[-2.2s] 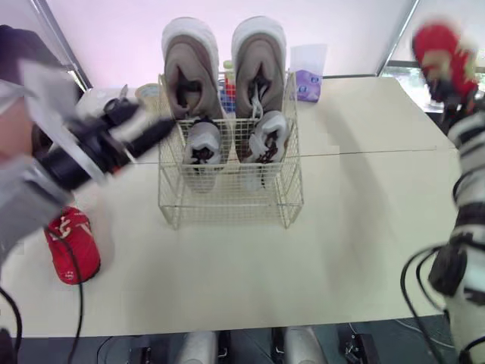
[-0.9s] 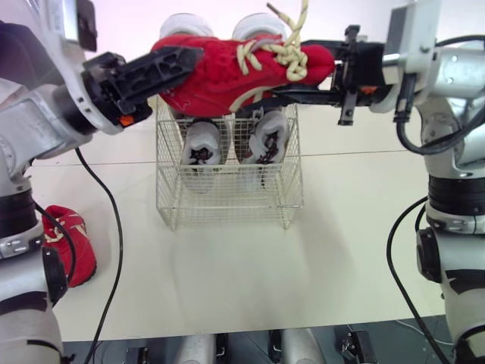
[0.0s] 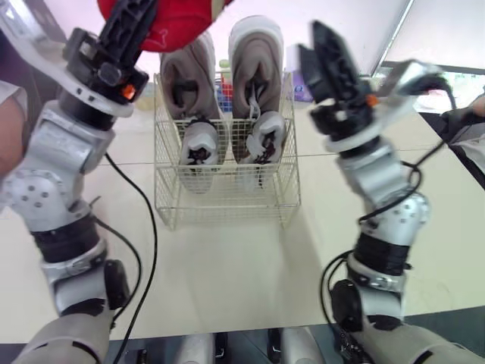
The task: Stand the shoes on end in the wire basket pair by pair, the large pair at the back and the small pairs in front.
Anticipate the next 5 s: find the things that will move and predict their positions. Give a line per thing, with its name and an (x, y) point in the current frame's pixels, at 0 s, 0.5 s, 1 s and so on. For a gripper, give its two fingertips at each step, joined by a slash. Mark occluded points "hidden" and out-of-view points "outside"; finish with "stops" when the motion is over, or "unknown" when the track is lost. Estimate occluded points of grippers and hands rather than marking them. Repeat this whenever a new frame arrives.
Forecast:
small red shoe: (174, 9) (217, 24) (231, 31) (262, 61) (287, 136) (274, 174) (255, 183) (241, 185) stops
left gripper: (146, 3)/(150, 0) (184, 21)/(189, 11) (196, 34)/(201, 24) (208, 118)/(231, 128) (197, 181)/(220, 199) (188, 175)/(213, 185) (164, 155)/(191, 160) (152, 150)/(179, 156) (167, 159)/(196, 176) (174, 164)/(202, 177) (164, 155)/(192, 166)
right gripper: (317, 21)/(299, 44) (289, 4)/(275, 7) (285, 0)/(272, 0) (299, 36)/(293, 43) (303, 112)/(300, 130) (289, 148)/(286, 172) (285, 139)/(283, 172) (287, 131)/(282, 169) (249, 156)/(239, 198) (244, 156)/(226, 188) (238, 163)/(233, 185)

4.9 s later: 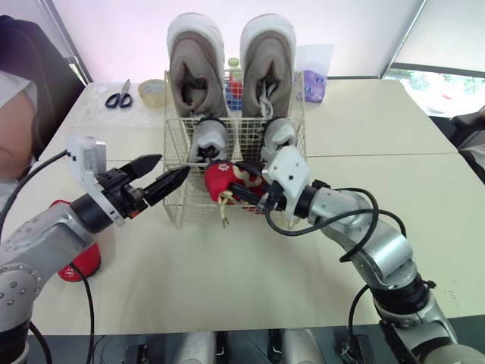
small red shoe: (241, 187) (254, 184) (266, 181) (271, 180) (270, 180) (262, 182) (262, 182) (262, 182) (262, 181) (265, 181) (267, 180)
small red shoe: (74, 240) (74, 240) (74, 240) (74, 240) (74, 240) (61, 249) (61, 248) (63, 246) (69, 217) (108, 72) (178, 130)
left gripper: (162, 155)/(190, 167) (171, 153)/(197, 164) (179, 151)/(204, 161) (185, 150)/(209, 161) (188, 149)/(210, 160) (92, 137)/(126, 137) (59, 190)/(78, 190) (52, 234)/(59, 237) (57, 210)/(67, 215) (76, 72)/(89, 68) (152, 124)/(167, 126)
right gripper: (233, 163)/(229, 186) (257, 162)/(251, 180) (281, 161)/(274, 174) (306, 165)/(281, 177) (324, 162)/(296, 183) (313, 85)/(310, 128) (286, 116)/(304, 169) (275, 153)/(300, 210) (291, 147)/(307, 201) (315, 124)/(324, 157) (335, 155)/(343, 177)

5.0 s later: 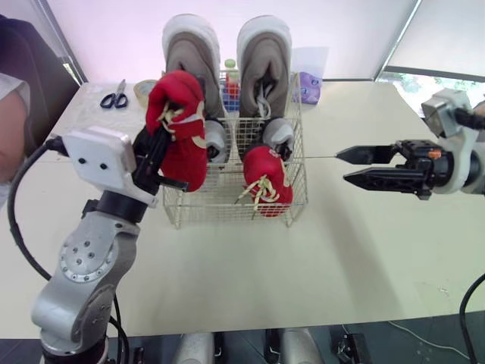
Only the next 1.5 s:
small red shoe: (178, 130) (187, 162) (186, 178) (194, 181)
left gripper: (152, 124)/(167, 126) (164, 157)/(180, 158) (161, 178)/(178, 187) (142, 214)/(169, 218)
right gripper: (335, 155)/(343, 177) (330, 156)/(333, 173) (327, 172)/(328, 186) (324, 195)/(326, 209)

